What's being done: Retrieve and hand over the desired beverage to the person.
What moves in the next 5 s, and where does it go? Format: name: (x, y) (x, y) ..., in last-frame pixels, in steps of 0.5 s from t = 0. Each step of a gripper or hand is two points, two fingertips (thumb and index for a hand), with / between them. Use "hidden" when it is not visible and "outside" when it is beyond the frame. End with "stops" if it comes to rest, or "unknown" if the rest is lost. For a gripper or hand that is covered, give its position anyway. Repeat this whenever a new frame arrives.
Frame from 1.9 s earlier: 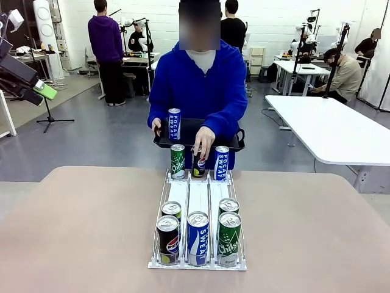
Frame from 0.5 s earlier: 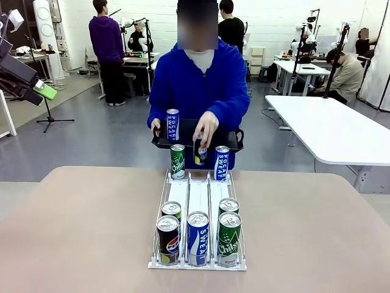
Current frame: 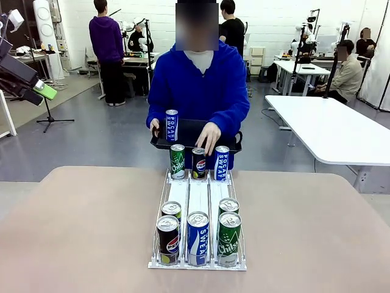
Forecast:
blue Pocari Sweat can: (172, 126) (170, 126) (168, 127) (171, 126) (175, 122) (178, 120) stops
black serving tray: (196, 136) (195, 136) (194, 137) (196, 136) (200, 133) (204, 131) stops
hand on the right: (196, 145)/(199, 148) (230, 133)/(232, 143) (235, 132)/(237, 142) (236, 129)/(238, 140) (240, 124)/(243, 137) (244, 120)/(246, 133) stops
robot's left gripper: (53, 98)/(42, 103) (53, 98)/(42, 103) (95, 128)/(72, 125) (154, 168)/(118, 163) (175, 192)/(138, 188) (175, 192)/(139, 187) (178, 198)/(141, 195) (178, 213)/(141, 211) (178, 223)/(142, 221) (181, 222)/(145, 220) (181, 225)/(146, 223)

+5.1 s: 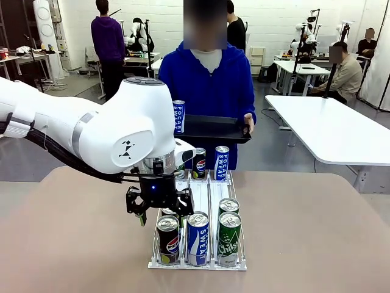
black Pepsi can: (169, 240) (169, 240) (167, 240) (167, 238) (169, 221) (170, 185) (173, 171) (174, 166) stops
black Pepsi can: (171, 229) (171, 229) (171, 229) (171, 229) (170, 231) (169, 241) stops
blue Pocari Sweat can: (179, 117) (179, 117) (179, 116) (179, 116) (178, 115) hidden (175, 110) (170, 117) (160, 130) (154, 138) (154, 139)
black serving tray: (205, 129) (205, 129) (205, 128) (205, 128) (205, 126) (204, 125) (205, 123) (201, 127) (195, 142) (191, 151) (191, 152)
hand on the left: outside outside outside outside outside outside (161, 114)/(161, 121) (154, 115)/(155, 124) (135, 130)/(141, 141) (124, 143)/(134, 154) (124, 143)/(134, 154)
hand on the right: (246, 118)/(246, 131) (246, 118)/(246, 131) (246, 118)/(246, 131) (246, 117)/(245, 130) (246, 116)/(245, 129) (247, 114)/(245, 128) (253, 110)/(248, 125) (259, 112)/(250, 130) (260, 124)/(250, 146) (259, 130)/(249, 155) (259, 131)/(248, 156)
robot's left gripper: (181, 225)/(146, 223) (176, 225)/(152, 224) (174, 227)/(160, 226) (172, 226)/(162, 226) (181, 212)/(158, 211) (185, 161)/(156, 160) (187, 145)/(159, 144) stops

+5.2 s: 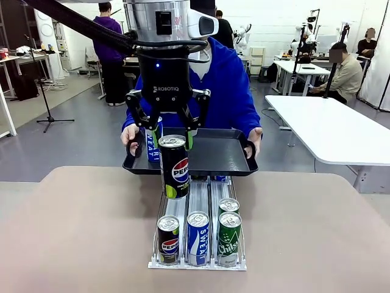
black Pepsi can: (174, 167) (196, 138) (214, 119) (217, 118) (215, 118) (213, 124) (210, 133) (208, 138) (208, 140) (208, 135) (207, 128)
blue Pocari Sweat can: (154, 139) (155, 137) (156, 136) (158, 135) (159, 133) (159, 131) (159, 131) (159, 130) (160, 131) (161, 125) (162, 118)
black serving tray: (191, 152) (191, 151) (192, 151) (193, 150) (194, 149) (194, 148) (194, 147) (195, 146) (195, 146) (195, 140) (194, 133)
hand on the left: (124, 143)/(134, 154) (126, 141)/(135, 152) (128, 140)/(136, 151) (129, 139)/(137, 150) (130, 137)/(138, 148) (130, 137)/(138, 148) (131, 137)/(139, 147) (131, 135)/(140, 146) (132, 135)/(140, 146) (133, 130)/(142, 140) (135, 124)/(143, 133)
hand on the right: (259, 132)/(248, 157) (261, 132)/(249, 157) (263, 132)/(251, 157) (264, 131)/(252, 156) (263, 130)/(252, 155) (262, 129)/(252, 154) (262, 128)/(252, 153) (262, 128)/(252, 152) (262, 128)/(252, 152) (258, 123)/(249, 146) (254, 118)/(247, 138)
robot's left gripper: (188, 146)/(160, 145) (210, 118)/(184, 116) (233, 107)/(212, 102) (225, 103)/(206, 101) (227, 105)/(207, 103) (225, 112)/(206, 110) (220, 121)/(202, 119) (219, 127)/(201, 124) (222, 127)/(198, 124) (225, 124)/(196, 121) (227, 111)/(197, 108)

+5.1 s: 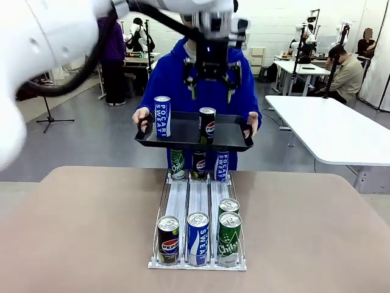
black Pepsi can: (207, 126) (211, 123) (222, 119) (258, 111) (281, 105) (295, 105) (313, 111) (329, 117) (333, 119) (337, 121) (338, 122)
blue Pocari Sweat can: (163, 117) (169, 116) (182, 114) (226, 111) (264, 108) (291, 109) (315, 117) (335, 124) (340, 127) (344, 129) (346, 130)
black serving tray: (194, 131) (198, 129) (208, 125) (238, 119) (263, 113) (281, 114) (303, 121) (321, 127) (326, 130) (330, 132) (331, 132)
hand on the left: (136, 123)/(144, 131) (146, 121)/(150, 130) (162, 119)/(164, 129) (205, 118)/(210, 129) (249, 117)/(251, 126) (285, 120)/(285, 128) (313, 131)/(315, 138) (337, 140)/(340, 146) (342, 142)/(344, 147) (347, 143)/(348, 148) (349, 144)/(349, 149)
hand on the right: (253, 117)/(246, 137) (245, 116)/(245, 133) (243, 114)/(249, 128) (258, 105)/(267, 114) (261, 98)/(273, 103) (267, 98)/(280, 101) (287, 106)/(294, 110) (303, 113)/(306, 116) (306, 115)/(308, 119) (310, 118)/(310, 121) (311, 119)/(311, 122)
robot's left gripper: (226, 101)/(196, 98) (192, 88)/(163, 81) (135, 119)/(105, 111) (130, 120)/(99, 115) (132, 120)/(101, 114) (131, 120)/(100, 114) (60, 96)/(48, 94) (19, 108)/(13, 108) (40, 110)/(27, 108) (38, 112)/(26, 111) (38, 112)/(26, 111)

